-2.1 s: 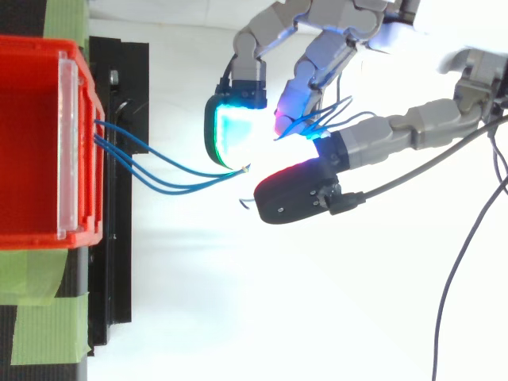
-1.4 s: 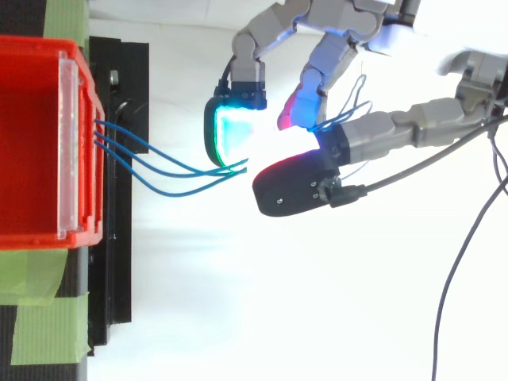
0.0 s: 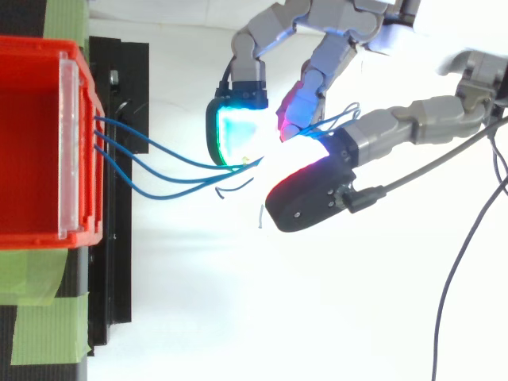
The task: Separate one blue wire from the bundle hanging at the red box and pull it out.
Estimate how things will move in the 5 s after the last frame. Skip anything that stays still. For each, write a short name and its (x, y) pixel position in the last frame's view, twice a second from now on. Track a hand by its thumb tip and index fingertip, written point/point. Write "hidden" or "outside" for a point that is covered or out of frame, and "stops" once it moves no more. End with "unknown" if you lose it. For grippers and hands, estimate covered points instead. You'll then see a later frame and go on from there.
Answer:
robot hand: (261, 187)/(243, 165) (253, 176)/(243, 164) (255, 185)/(240, 167) (261, 196)/(238, 167) (263, 198)/(237, 167) (256, 183)/(239, 167) (252, 176)/(242, 168) (252, 178)/(242, 168) (254, 184)/(239, 169) (256, 190)/(238, 169) (256, 184)/(238, 170)

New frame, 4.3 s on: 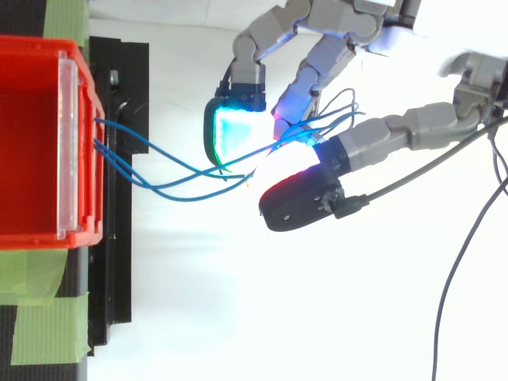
blue wire with small ties: (219, 169) (220, 170) (220, 169) (219, 168) (217, 169) (205, 168) (190, 165) (175, 162) stops
robot hand: (255, 188)/(239, 169) (258, 192)/(237, 170) (255, 179)/(238, 170) (252, 176)/(239, 170) (252, 181)/(237, 170) (256, 187)/(235, 169) (261, 197)/(231, 167) (267, 209)/(225, 164) (258, 189)/(228, 165) (254, 179)/(230, 166) (252, 175)/(231, 167)

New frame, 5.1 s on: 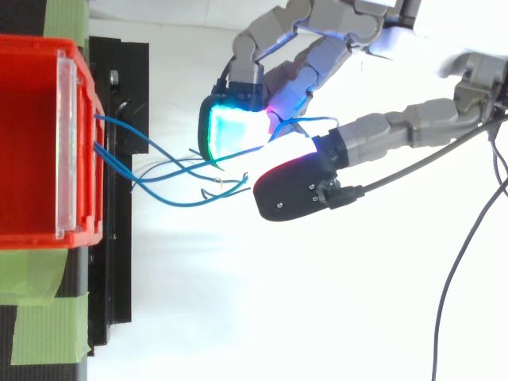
blue wire: (221, 160) (221, 161) (219, 162) (217, 162) (217, 162) (218, 163) (223, 164) (226, 165) (223, 166) (218, 168) (215, 170)
robot hand: (252, 175)/(231, 167) (252, 175)/(232, 167) (254, 178)/(232, 168) (257, 184)/(231, 168) (262, 196)/(230, 169) (265, 204)/(233, 170) (262, 195)/(239, 172) (258, 189)/(241, 173) (257, 186)/(242, 174) (256, 184)/(239, 173) (259, 188)/(234, 173)

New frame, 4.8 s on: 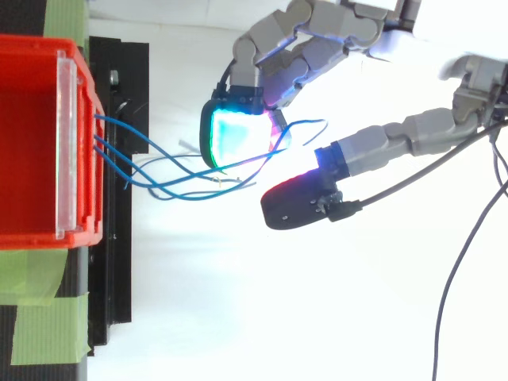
blue wire: (213, 171) (217, 169) (220, 169) (222, 170) (221, 174) (220, 177) (219, 179) (218, 180) (219, 181) (219, 182) (218, 189)
blue wire with small ties: (171, 160) (170, 162) (169, 164) (169, 165) (168, 166) stops
blue wire: (214, 182) (217, 180) (218, 179) (217, 179) (213, 183) (208, 186) (164, 198) (165, 191) (164, 197) stops
robot hand: (258, 185)/(233, 172) (260, 194)/(235, 173) (259, 189)/(239, 174) (258, 185)/(242, 176) (258, 186)/(240, 178) (259, 186)/(238, 179) (259, 187)/(238, 180) (260, 188)/(239, 180) (260, 189)/(239, 182) (261, 190)/(241, 183) (269, 199)/(250, 191)

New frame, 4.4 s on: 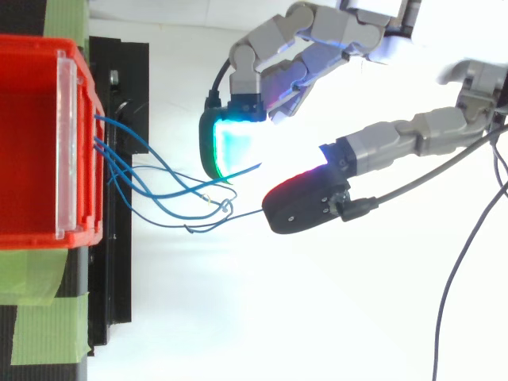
blue wire: (219, 181) (219, 188) (218, 195) (217, 202) (217, 200) (217, 198) (217, 196) (214, 196) stops
robot hand: (260, 188)/(239, 182) (267, 197)/(248, 189) (275, 206)/(258, 197) (283, 214)/(268, 204) (291, 221)/(277, 213) (299, 228)/(286, 222) (305, 234)/(293, 229) (303, 235)/(290, 229) (300, 235)/(286, 229) stops

